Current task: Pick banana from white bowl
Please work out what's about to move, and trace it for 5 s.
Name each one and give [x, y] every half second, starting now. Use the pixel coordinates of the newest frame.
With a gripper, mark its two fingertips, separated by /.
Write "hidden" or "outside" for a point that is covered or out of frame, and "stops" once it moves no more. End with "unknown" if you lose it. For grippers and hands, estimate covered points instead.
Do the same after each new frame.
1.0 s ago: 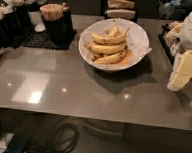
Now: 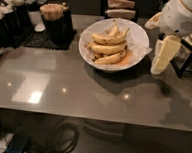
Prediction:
robot gripper with cream fingers: [155, 72]/[146, 26] [133, 57]/[122, 20] [121, 45]/[109, 11] [121, 47]/[112, 13] [121, 49]/[114, 16] [117, 50]/[111, 21] [115, 50]/[110, 26] [112, 46]/[108, 32] [112, 47]/[108, 33] [112, 48]/[108, 34] [112, 45]/[109, 33]

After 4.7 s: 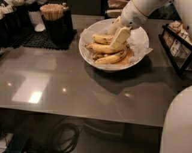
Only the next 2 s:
spotted yellow banana: [110, 39] [110, 37] [112, 35] [112, 37] [108, 47]
robot gripper with cream fingers: [112, 48]/[108, 34] [112, 44]/[110, 33] [116, 42]/[114, 30] [118, 45]/[116, 32] [116, 58]/[113, 44]

